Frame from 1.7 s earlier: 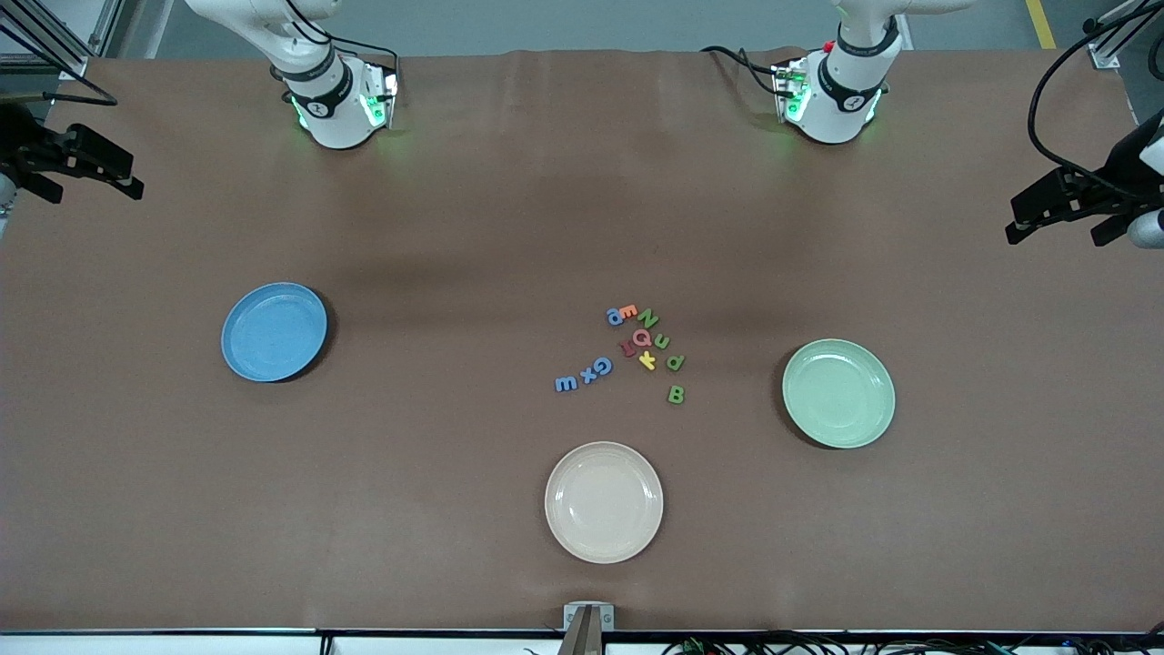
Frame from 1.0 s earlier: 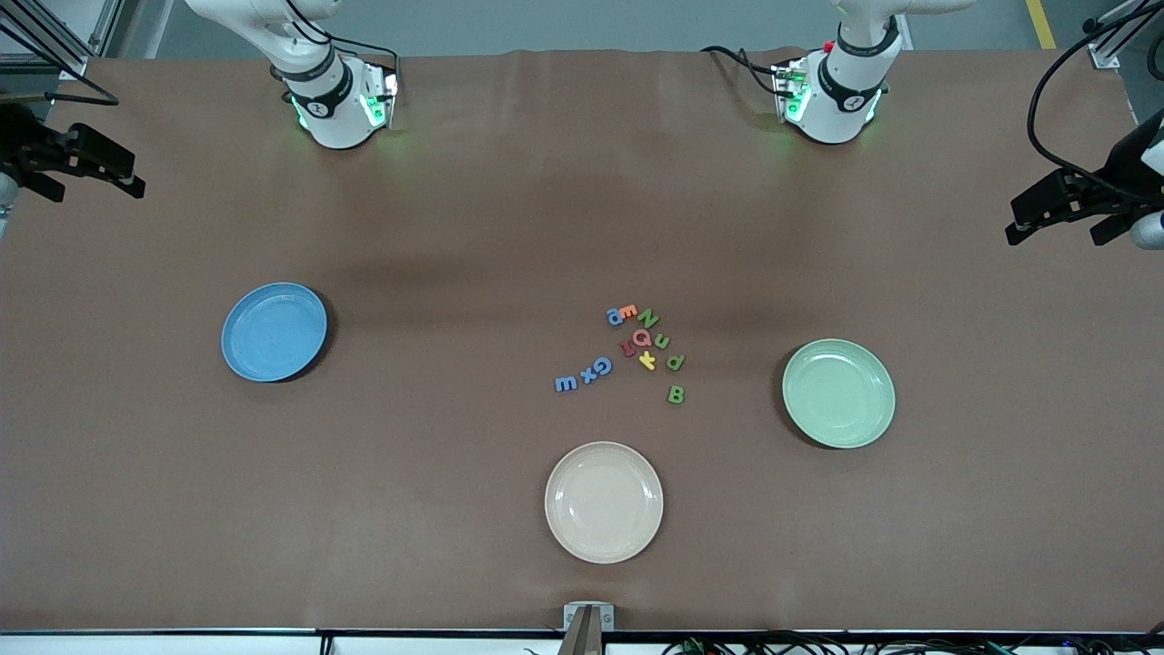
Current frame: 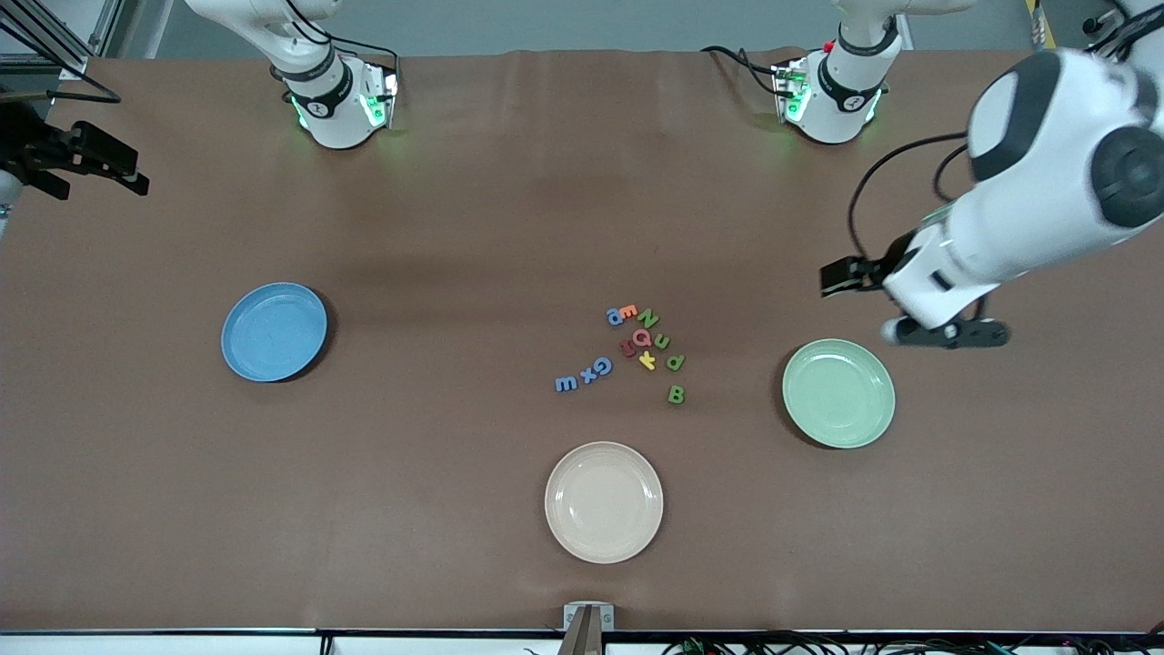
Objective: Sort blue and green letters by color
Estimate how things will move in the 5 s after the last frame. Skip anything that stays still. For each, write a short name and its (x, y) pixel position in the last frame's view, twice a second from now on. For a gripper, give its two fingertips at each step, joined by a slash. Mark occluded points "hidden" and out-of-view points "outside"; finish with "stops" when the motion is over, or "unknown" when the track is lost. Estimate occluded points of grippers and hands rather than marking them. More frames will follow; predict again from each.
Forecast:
robot's left gripper: (822, 293)/(884, 295) (718, 342)/(772, 335) (669, 377)/(717, 368) (658, 387)/(700, 380) (662, 393)/(695, 389) (663, 395)/(690, 392) (665, 396)/(686, 393) (670, 401)/(684, 399) (708, 404)/(723, 403) (772, 389)/(787, 388) (818, 385)/(833, 386)
robot's right gripper: (73, 194)/(146, 189) (75, 230)/(144, 229) (130, 285)/(190, 287) (250, 293)/(302, 318) (356, 302)/(397, 340) (465, 305)/(497, 346) (538, 304)/(568, 341) (566, 312)/(590, 342) (591, 307)/(614, 335) (597, 299)/(620, 326) (596, 300)/(618, 326)

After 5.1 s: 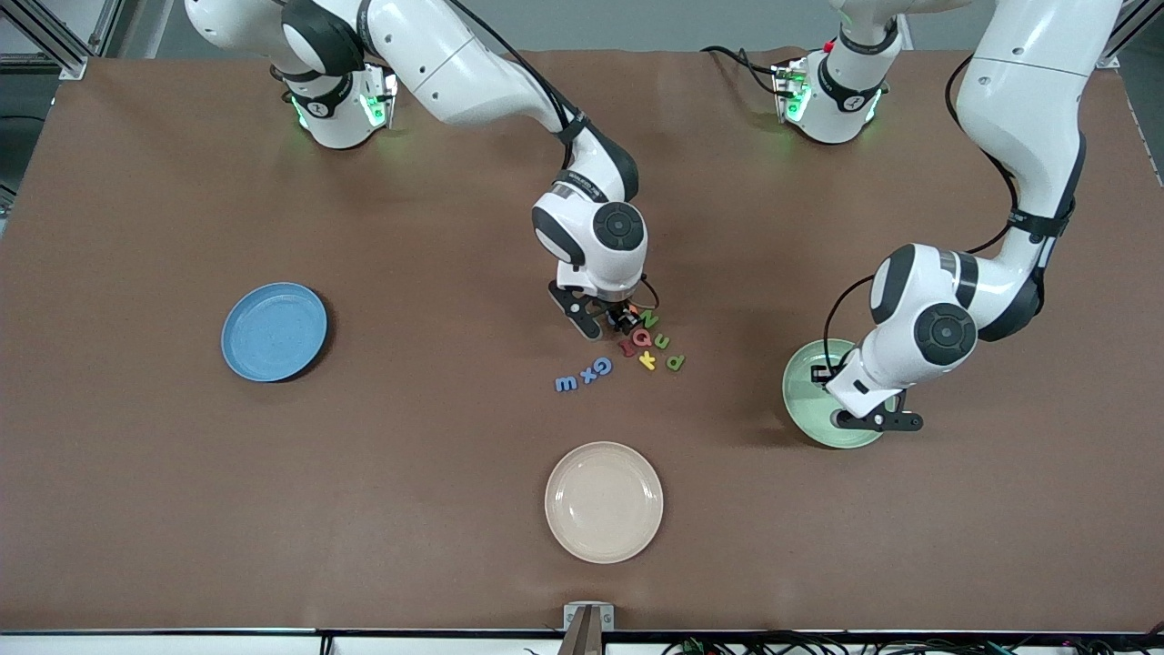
robot's left gripper: (825, 385)/(840, 386) (829, 385)/(844, 386) (824, 385)/(847, 386) (807, 386)/(839, 389) (748, 377)/(797, 378) (693, 368)/(740, 357) (668, 375)/(707, 351) (659, 376)/(695, 349) (661, 372)/(692, 349) (666, 368)/(685, 354) (669, 367)/(683, 356)
robot's right gripper: (597, 302)/(618, 326) (602, 308)/(613, 322) (564, 316)/(577, 328) (480, 319)/(498, 329) (350, 302)/(369, 307) (288, 313)/(308, 315) (260, 320)/(279, 320) (253, 321)/(285, 322) (282, 313)/(328, 320) (383, 305)/(427, 327) (453, 332)/(485, 367)

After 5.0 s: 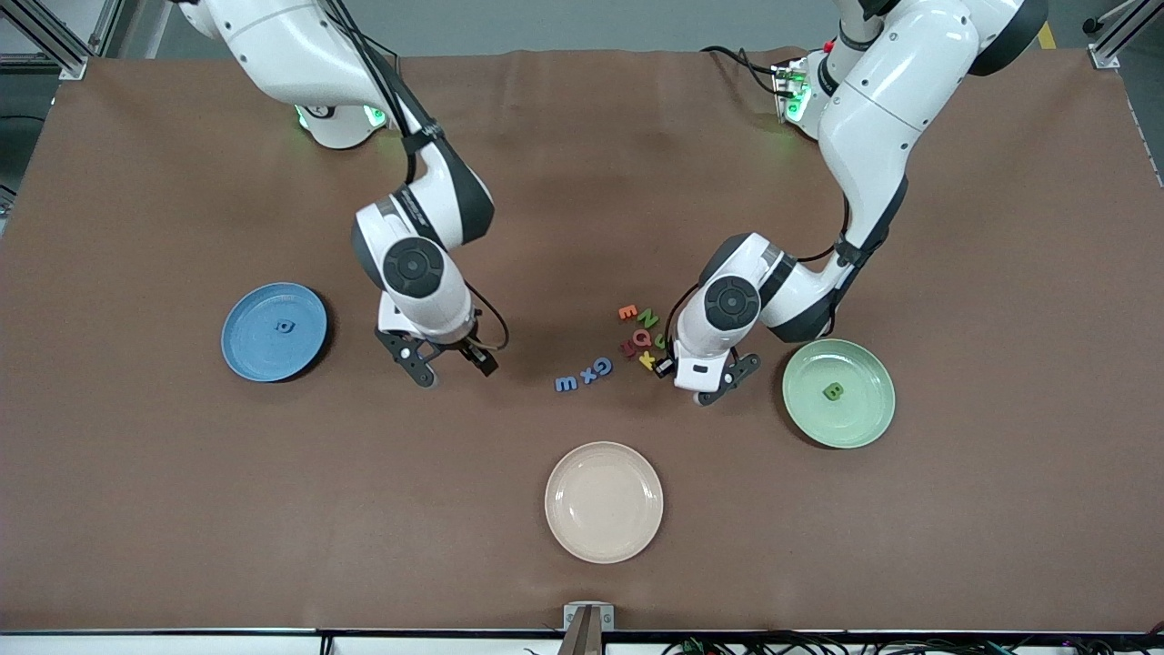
robot's left gripper: (669, 367)/(683, 356) (704, 374)/(720, 364) (759, 367)/(777, 359) (803, 369)/(822, 363) (816, 363)/(835, 358) (808, 365)/(842, 357) (782, 367)/(828, 354) (727, 361)/(766, 334) (687, 357)/(717, 322) (657, 364)/(682, 327) (651, 357)/(672, 325)
robot's right gripper: (451, 330)/(484, 366) (504, 357)/(525, 399) (539, 370)/(554, 412) (558, 374)/(570, 403) (561, 375)/(570, 397) (562, 378)/(567, 390) (506, 371)/(515, 382) (410, 355)/(421, 363) (325, 318)/(338, 323) (281, 317)/(294, 321) (282, 319)/(294, 323)

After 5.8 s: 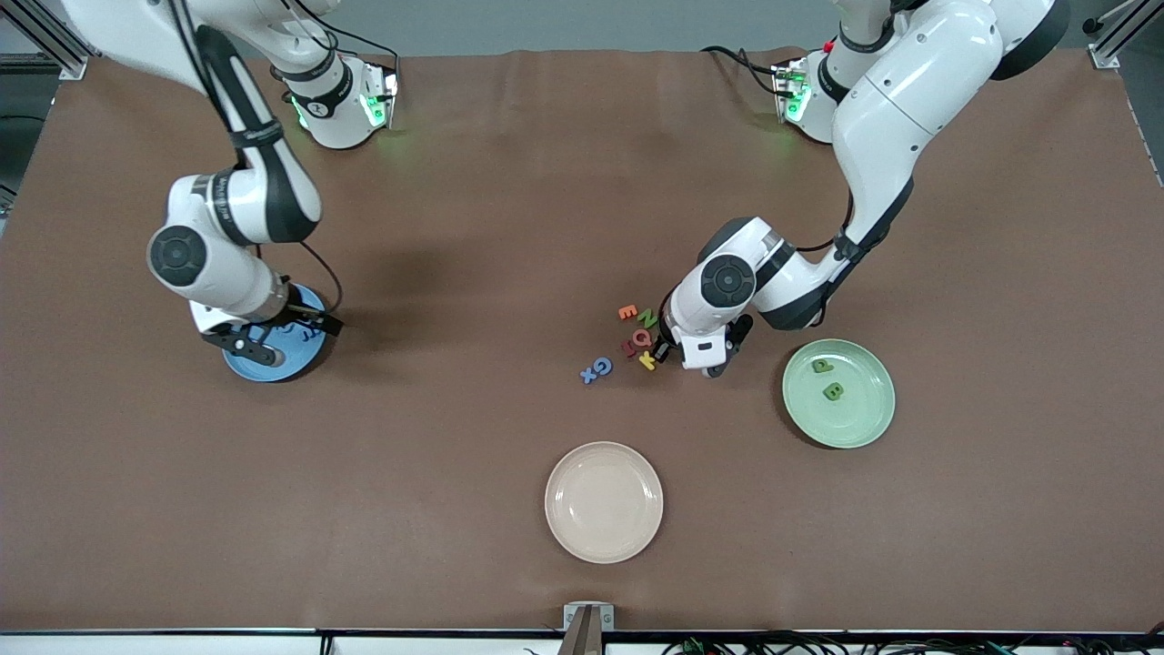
robot's left gripper: (658, 348)/(670, 329) (660, 344)/(667, 334) (686, 356)/(693, 345) (767, 367)/(777, 358) (830, 376)/(840, 367) (860, 379)/(871, 371) (857, 379)/(870, 370) (846, 385)/(870, 367) (774, 377)/(813, 355) (700, 350)/(746, 336) (674, 334)/(723, 334)
robot's right gripper: (295, 313)/(338, 330) (414, 314)/(453, 343) (529, 333)/(561, 366) (554, 350)/(585, 384) (563, 360)/(591, 396) (567, 358)/(592, 390) (574, 364)/(589, 382) (578, 368)/(586, 378) (516, 375)/(527, 383) (417, 362)/(430, 368) (321, 330)/(335, 333)

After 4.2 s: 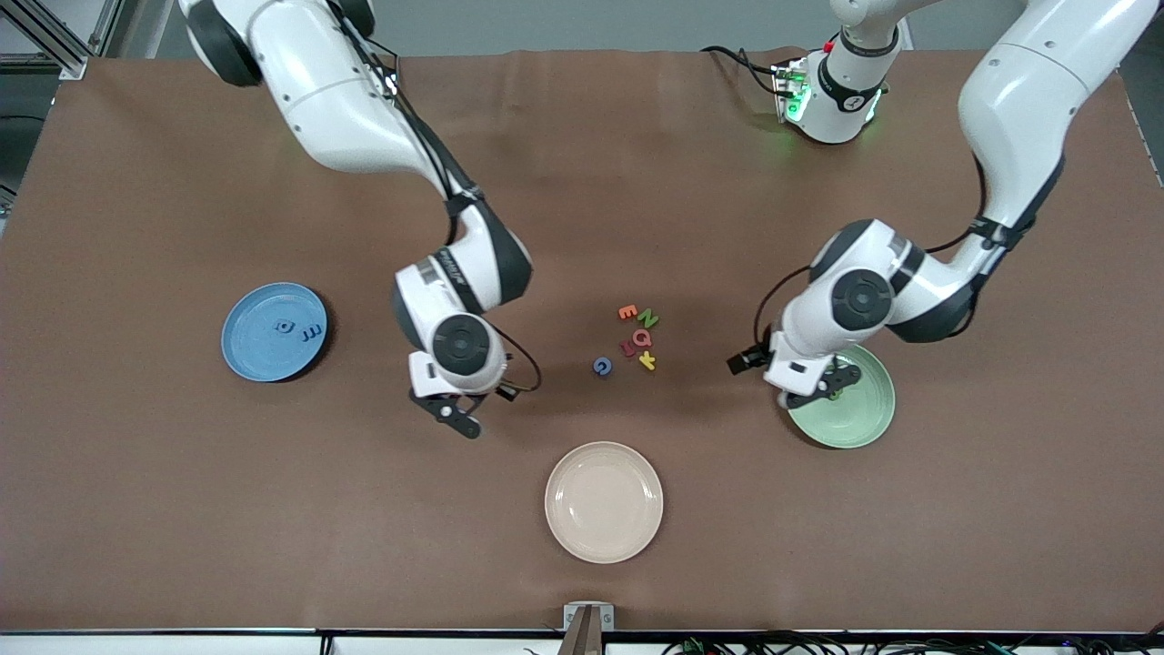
robot's left gripper: (742, 366)/(785, 347) (686, 344)/(733, 332) (671, 326)/(719, 339) (648, 321)/(689, 348) (638, 319)/(674, 346) (640, 313)/(669, 338) (643, 310)/(666, 332) (641, 306)/(662, 326) (646, 313)/(659, 325) (648, 314)/(659, 325) (673, 333)/(686, 344)
robot's right gripper: (480, 375)/(492, 383) (368, 348)/(381, 352) (308, 319)/(321, 321) (276, 302)/(289, 303) (279, 299)/(292, 300) (266, 297)/(304, 300) (334, 301)/(379, 313) (448, 311)/(488, 337) (527, 336)/(561, 367) (572, 347)/(599, 383) (584, 353)/(608, 387)

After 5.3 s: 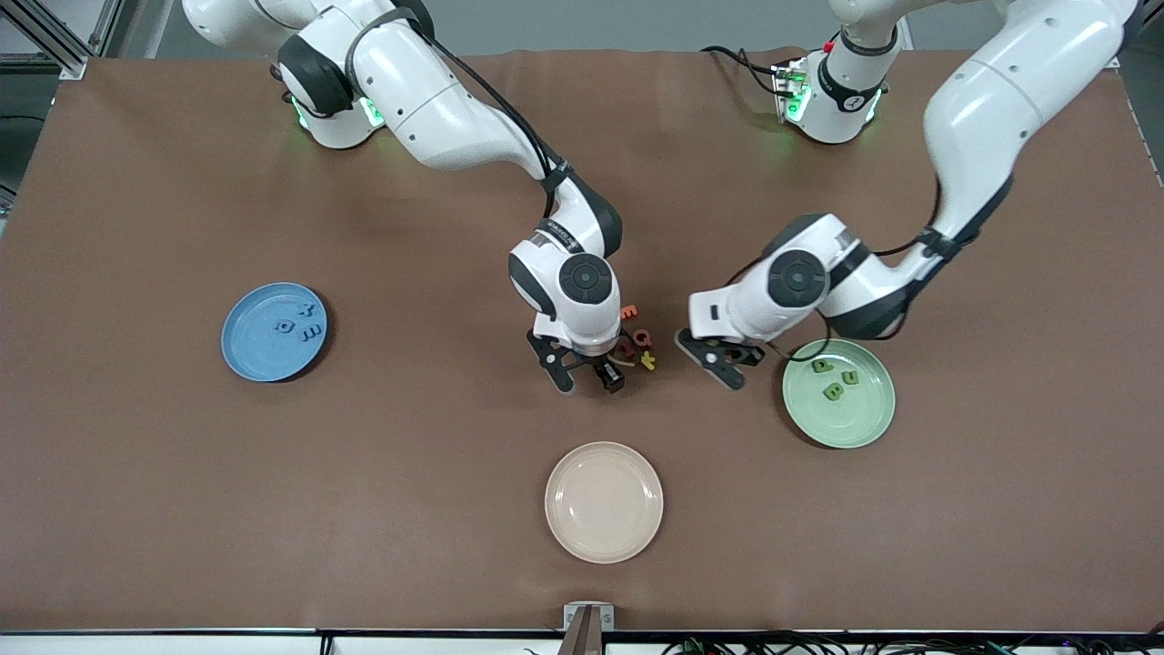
robot's left gripper: (705, 339)/(718, 350) (773, 365)/(787, 375) (816, 379)/(830, 390) (808, 388)/(823, 400) (804, 383)/(834, 406) (818, 378)/(861, 408) (858, 348)/(905, 374) (904, 324)/(958, 335) (950, 306)/(1007, 308) (950, 307)/(1006, 308) (944, 320)/(997, 320)
robot's right gripper: (586, 352)/(608, 384) (590, 349)/(608, 377) (594, 353)/(607, 372) (597, 355)/(607, 369) (546, 348)/(558, 361) (473, 337)/(488, 347) (355, 319)/(374, 326) (267, 307)/(286, 310) (256, 298)/(273, 301) (250, 296)/(269, 300) (232, 291)/(277, 300)

